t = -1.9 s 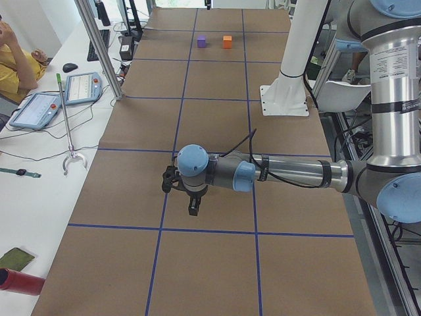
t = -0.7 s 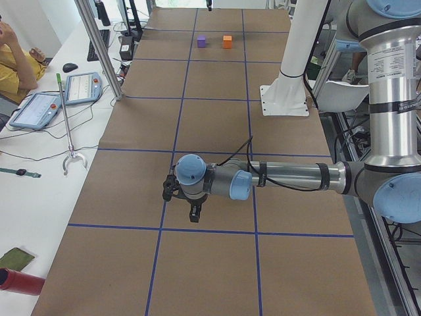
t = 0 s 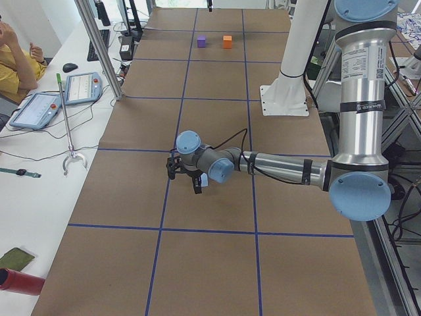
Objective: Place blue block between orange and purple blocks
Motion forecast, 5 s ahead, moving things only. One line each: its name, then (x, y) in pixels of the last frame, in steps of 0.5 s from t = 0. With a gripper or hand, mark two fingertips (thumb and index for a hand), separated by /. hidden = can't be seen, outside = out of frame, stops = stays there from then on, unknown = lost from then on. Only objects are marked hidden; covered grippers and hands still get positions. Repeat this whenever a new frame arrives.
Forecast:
light blue block: (201, 178) (201, 178) (201, 178) (198, 166) (194, 150) (196, 127) (208, 95) (214, 84) (218, 75) (219, 77) (221, 78)
human hand on the right: (32, 45)/(38, 48) (38, 49)/(44, 50) (44, 53)/(51, 54) (46, 55)/(53, 56) (44, 54)/(51, 55) (43, 54)/(49, 55) (42, 54)/(48, 56) (44, 55)/(50, 57) (46, 56)/(53, 58) (48, 58)/(55, 60) (50, 60)/(57, 62)
robot's left gripper: (199, 191)/(198, 173) (203, 183)/(199, 167) (205, 182)/(201, 167) (206, 184)/(202, 170) (201, 170)/(199, 160) (199, 132)/(198, 123) (215, 98)/(213, 90) (220, 82)/(219, 76) (222, 81)/(222, 75) (224, 81)/(224, 74) (222, 75)/(222, 65)
robot's right gripper: (211, 11)/(210, 8) (211, 11)/(210, 8) (211, 12)/(210, 8) (211, 12)/(210, 9) (211, 12)/(209, 9) (211, 13)/(209, 9) (212, 13)/(209, 10) (212, 15)/(210, 12) (213, 17)/(210, 14) (213, 18)/(210, 16) (210, 25)/(208, 22)

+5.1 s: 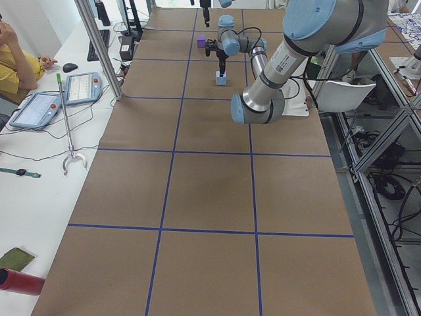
human hand on the left: (1, 28)/(0, 21) (1, 28)/(0, 21) (1, 28)/(0, 21) (1, 28)/(0, 22) (1, 29)/(0, 22) (1, 30)/(0, 23) (2, 31)/(0, 24) (2, 32)/(1, 25) (17, 44)/(18, 38) (36, 58)/(39, 53) (47, 67)/(52, 63)
robot's left gripper: (221, 76)/(221, 66) (218, 95)/(218, 82) (214, 99)/(213, 86) stops
robot's right gripper: (208, 27)/(207, 24) (205, 46)/(206, 42) (212, 65)/(214, 61) (219, 73)/(219, 68) (220, 75)/(221, 70) (222, 78)/(223, 72) (221, 80)/(221, 73) (219, 82)/(219, 76) (213, 66)/(213, 62) (210, 43)/(210, 39) (214, 40)/(214, 35)

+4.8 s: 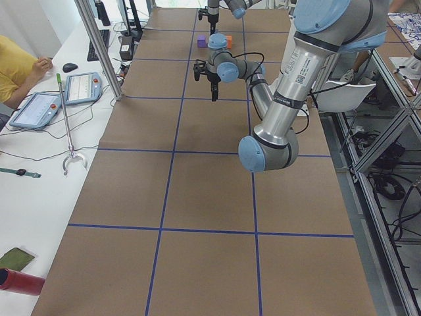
robot's left gripper: (214, 101)/(213, 88) (214, 101)/(213, 89) (214, 101)/(213, 88) (215, 101)/(214, 88) (215, 101)/(214, 88) (215, 101)/(213, 88) (214, 101)/(213, 88) (212, 101)/(211, 88) (198, 119)/(201, 106) (180, 163)/(189, 148) (173, 203)/(183, 183)
robot's right gripper: (213, 40)/(213, 35) (214, 41)/(215, 36) (213, 42)/(214, 37) (212, 44)/(213, 39) (213, 45)/(214, 40) (213, 45)/(214, 40) (213, 44)/(213, 37) (209, 34)/(210, 27) (206, 17)/(206, 12) (205, 8)/(205, 4) (205, 7)/(205, 3)

